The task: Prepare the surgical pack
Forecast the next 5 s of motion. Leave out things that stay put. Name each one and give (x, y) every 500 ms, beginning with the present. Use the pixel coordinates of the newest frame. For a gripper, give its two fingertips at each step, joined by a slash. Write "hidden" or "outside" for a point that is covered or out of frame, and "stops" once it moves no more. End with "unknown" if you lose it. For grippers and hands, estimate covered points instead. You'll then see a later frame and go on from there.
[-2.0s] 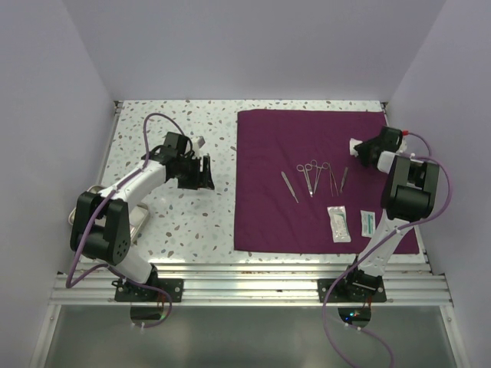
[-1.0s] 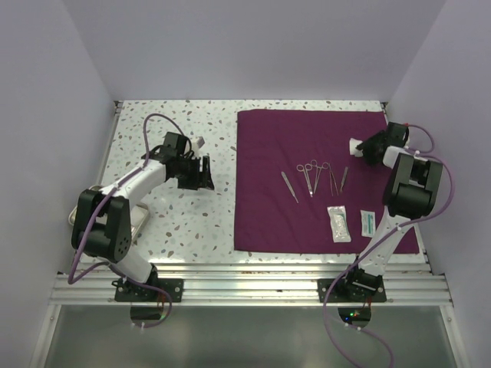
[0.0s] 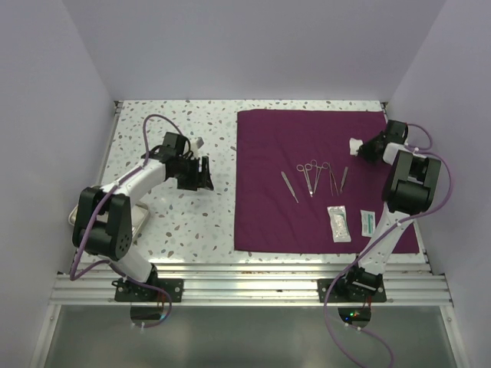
white gauze pad: (357, 146) (356, 149) (338, 145) (282, 161) (267, 170) (262, 177) (256, 183) (169, 204) (131, 214) (128, 215) (124, 217)
robot's left gripper: (198, 189)/(213, 188) (194, 188)/(210, 186) (204, 193)/(219, 186) (232, 174)/(244, 165) (252, 182)/(262, 170) (260, 176)/(265, 165) (261, 171)/(261, 171) (176, 170)/(176, 170) (133, 200)/(133, 200) (133, 209)/(133, 209) (133, 214)/(136, 211)
robot's right gripper: (358, 152)/(358, 152) (358, 153)/(358, 153) (345, 148)/(345, 148) (289, 163)/(289, 163) (274, 171)/(274, 171) (268, 177)/(268, 177) (263, 182)/(266, 185) (268, 199)/(278, 202) (266, 208)/(276, 210) stops

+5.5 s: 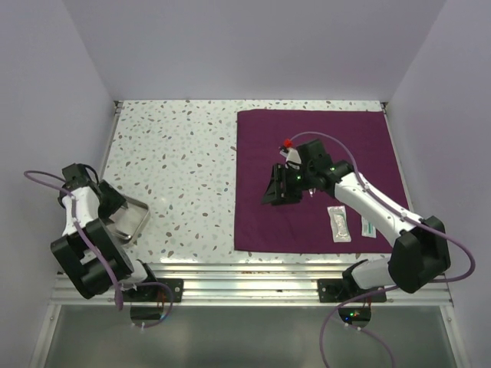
long white sealed pouch: (339, 224) (339, 224) (339, 224) (339, 224) (339, 224) (336, 223) (335, 219) (336, 216) stops
robot's left gripper: (113, 221)/(125, 207) (127, 199)/(143, 188) (197, 185)/(213, 183) (212, 188)/(227, 188) (213, 191)/(228, 191) (215, 192)/(229, 191) (217, 193)/(231, 192) (234, 189)/(245, 188) stops
robot's right gripper: (262, 202)/(271, 204) (269, 195)/(279, 198) (328, 201)/(344, 212) (340, 203)/(356, 211) (343, 208)/(350, 212) (342, 210)/(345, 211) (343, 203)/(343, 203) (339, 196)/(343, 198) (324, 209)/(346, 214) (324, 215)/(344, 218) (326, 217)/(341, 219)

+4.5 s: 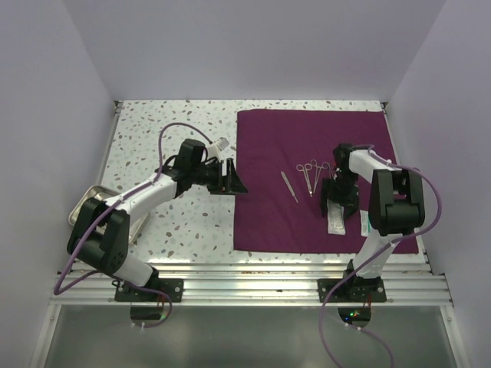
long white sealed pouch: (336, 216) (334, 214) (332, 208) (299, 208) (276, 208) (266, 209) (256, 209) (210, 204) (162, 207) (129, 208) (128, 204)
robot's left gripper: (236, 192)/(247, 191) (236, 192)/(247, 191) (236, 194)/(247, 192) (243, 190)/(253, 185) (254, 190)/(262, 183) (261, 196)/(266, 193) (260, 199)/(260, 199) (182, 178)/(182, 178) (116, 187)/(116, 187) (125, 195)/(125, 195) (128, 190)/(128, 190)
robot's right gripper: (324, 215)/(344, 219) (326, 217)/(340, 219) (328, 211)/(338, 212) (299, 204)/(309, 203) (270, 212)/(279, 208) (266, 216)/(275, 211) (261, 214)/(277, 206) (268, 214)/(288, 204) (265, 227)/(284, 217) stops

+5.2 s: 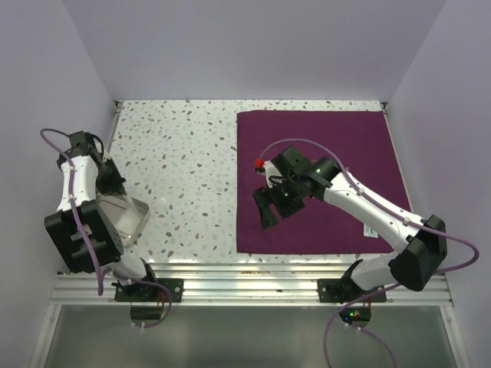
long white sealed pouch: (128, 202) (112, 208) (112, 209) hidden hidden hidden hidden hidden hidden hidden hidden
small green-striped packet: (370, 224) (370, 224) (370, 224) (370, 224) (370, 224) (370, 224) (370, 224) (370, 224) (371, 225) (353, 212) (329, 196)
robot's left gripper: (125, 193)/(125, 193) (106, 203)/(119, 196) (132, 186)/(146, 178) (196, 179)/(210, 177) (203, 186)/(217, 184) (206, 188)/(219, 187) (207, 189)/(220, 187) (208, 189)/(221, 188) (209, 190)/(222, 189) (213, 191)/(225, 190) (231, 192)/(240, 188)
robot's right gripper: (263, 227)/(280, 217) (262, 228)/(279, 218) (285, 194)/(306, 195) (350, 200)/(374, 208) (354, 211)/(380, 212) (354, 220)/(378, 220) (355, 224)/(378, 224) (362, 225)/(377, 225) (365, 225)/(374, 225) (364, 217)/(371, 218) (329, 198)/(335, 196)

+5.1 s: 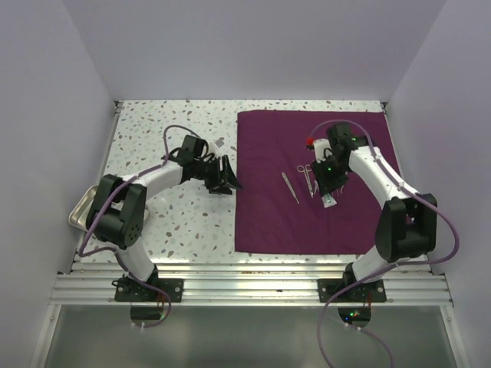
small green-striped packet: (326, 195) (272, 204) (264, 207) (242, 205) (160, 185) (129, 201) (130, 206) (130, 211) stops
robot's left gripper: (233, 192)/(242, 187) (249, 187)/(256, 182) (260, 198)/(263, 196) (243, 192)/(243, 192) (150, 178)/(150, 178) (126, 196)/(126, 196) (124, 203)/(129, 200) (96, 203)/(108, 195) (149, 180)/(161, 175) (186, 187)/(197, 185) (188, 188)/(199, 185)
robot's right gripper: (321, 195)/(327, 192) (270, 206)/(273, 201) (263, 209)/(266, 204) (262, 213)/(274, 198) (266, 225)/(279, 210) (265, 234)/(276, 219) (264, 237)/(275, 222) (262, 219)/(281, 206) (292, 193)/(298, 192) (290, 195)/(295, 194) (293, 199)/(298, 198)

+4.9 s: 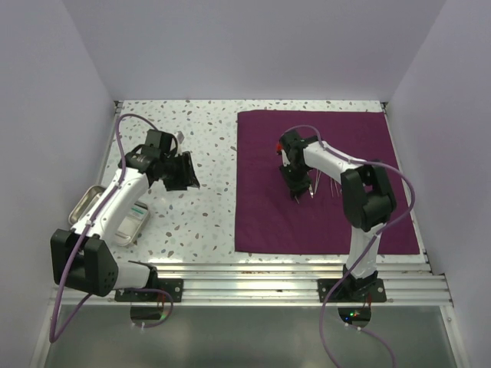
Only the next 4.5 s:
steel scalpel handle: (291, 187) (291, 187) (289, 184) (286, 178) (255, 186) (222, 193) (162, 200) (115, 217) (115, 220) (116, 223)
robot's left gripper: (188, 187)/(199, 185) (188, 188)/(199, 185) (192, 189)/(203, 186) (212, 188)/(221, 181) (240, 185)/(247, 178) (246, 185)/(246, 185) (139, 193)/(139, 193) (114, 215)/(114, 215) (108, 215)/(118, 204) (160, 197)/(171, 189)
robot's right gripper: (293, 198)/(297, 196) (295, 201)/(298, 200) (298, 200)/(298, 200) (294, 192)/(294, 192) (265, 202)/(265, 202) (248, 206)/(257, 203) (264, 214)/(278, 208) (269, 220)/(283, 213) (290, 192)/(303, 191) (302, 178)/(313, 177)

